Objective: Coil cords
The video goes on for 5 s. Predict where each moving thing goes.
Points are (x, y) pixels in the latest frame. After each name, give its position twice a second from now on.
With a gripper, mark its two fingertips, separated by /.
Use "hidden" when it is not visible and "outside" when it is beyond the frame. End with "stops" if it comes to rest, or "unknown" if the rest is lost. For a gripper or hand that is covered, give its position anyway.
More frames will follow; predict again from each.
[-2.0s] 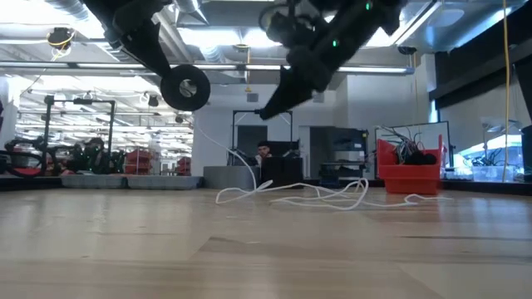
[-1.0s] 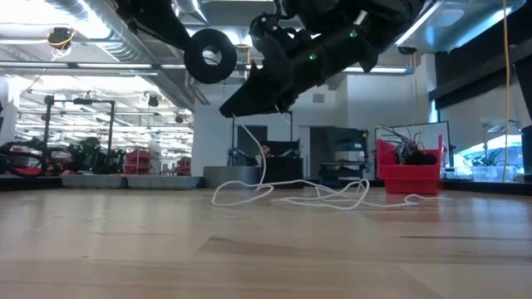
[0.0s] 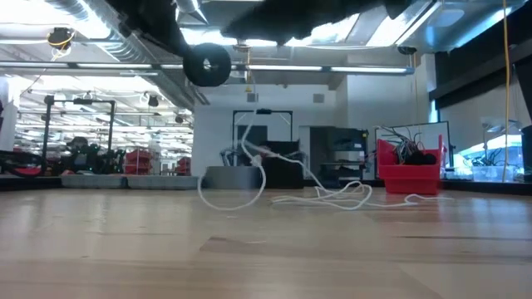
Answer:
black spool: (207, 65) (210, 47) (199, 65) (198, 65) (200, 46) (195, 62) (204, 67) (212, 59) (202, 17) (195, 10) (194, 16)
white cord: (304, 178) (319, 186) (321, 179) (329, 176) (328, 178) (328, 175) (323, 173) (317, 174) (320, 185) (315, 188) (312, 188)
robot's left gripper: (193, 57)/(193, 57) (195, 38)/(195, 38) (174, 62)/(174, 62) (182, 57)/(182, 57) (189, 30)/(189, 31) (181, 44)/(181, 44) (188, 53)/(188, 54) (202, 49)/(202, 49) outside outside (175, 7)/(176, 8)
robot's right gripper: (224, 19)/(224, 19) (265, 108)/(265, 108) (290, 53)/(290, 53) outside (279, 105)/(279, 104) (314, 81)/(314, 80) outside (235, 40)/(235, 40) (297, 142)/(297, 142) (288, 133)/(288, 133) (271, 112)/(271, 113)

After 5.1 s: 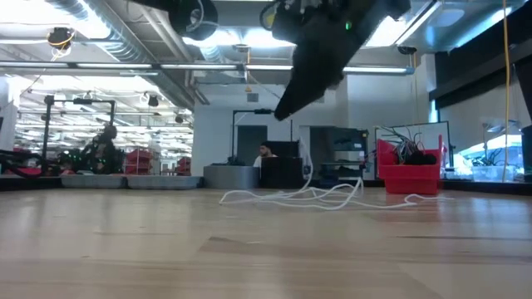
black spool: (194, 17) (193, 19) (193, 20) (197, 21) (209, 21) (217, 42) (219, 97) (221, 151) (214, 175) (216, 181) (216, 181)
white cord: (311, 188) (311, 188) (311, 188) (311, 188) (313, 188) (311, 189) (305, 191) (299, 193) (300, 197) (296, 195) (296, 195)
robot's left gripper: (175, 8)/(176, 8) (176, 9)/(176, 9) (176, 10)/(176, 10) (176, 9)/(176, 9) (189, 12)/(189, 12) (200, 5)/(200, 5) (207, 3)/(207, 3) outside (203, 1)/(203, 1) (203, 12)/(203, 12) (204, 52)/(205, 52)
robot's right gripper: (276, 107)/(277, 110) (299, 87)/(295, 94) (265, 10)/(263, 22) (234, 37)/(237, 46) (214, 4)/(221, 20) (217, 14)/(219, 19) (207, 21)/(207, 21) (240, 92)/(240, 92) (231, 88)/(234, 88) (231, 84)/(235, 86) (244, 76)/(248, 77)

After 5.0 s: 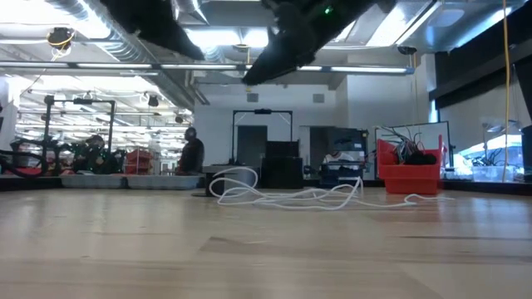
robot's left gripper: (204, 52)/(205, 52) (182, 21)/(179, 15) (175, 28)/(173, 23) (175, 33)/(173, 31) (172, 32)/(166, 26) (148, 41)/(143, 34) (139, 51)/(134, 45) (141, 69)/(137, 63) stops
robot's right gripper: (244, 76)/(248, 77) (308, 63)/(308, 68) (369, 36)/(364, 46) (398, 39)/(391, 50) (401, 41)/(395, 52) (399, 43)/(393, 52) (406, 36)/(397, 46) (415, 34)/(402, 45) (401, 59)/(395, 67) (409, 37)/(403, 45) (423, 43)/(414, 52)

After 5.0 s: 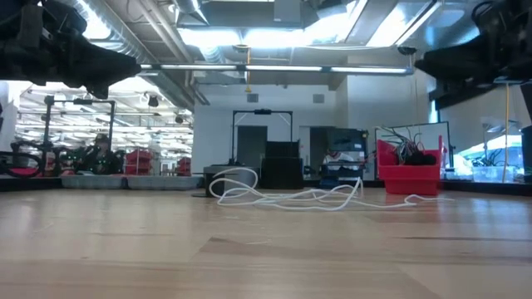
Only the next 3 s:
robot's right gripper: (423, 43)/(414, 52) (424, 61)/(414, 68) stops

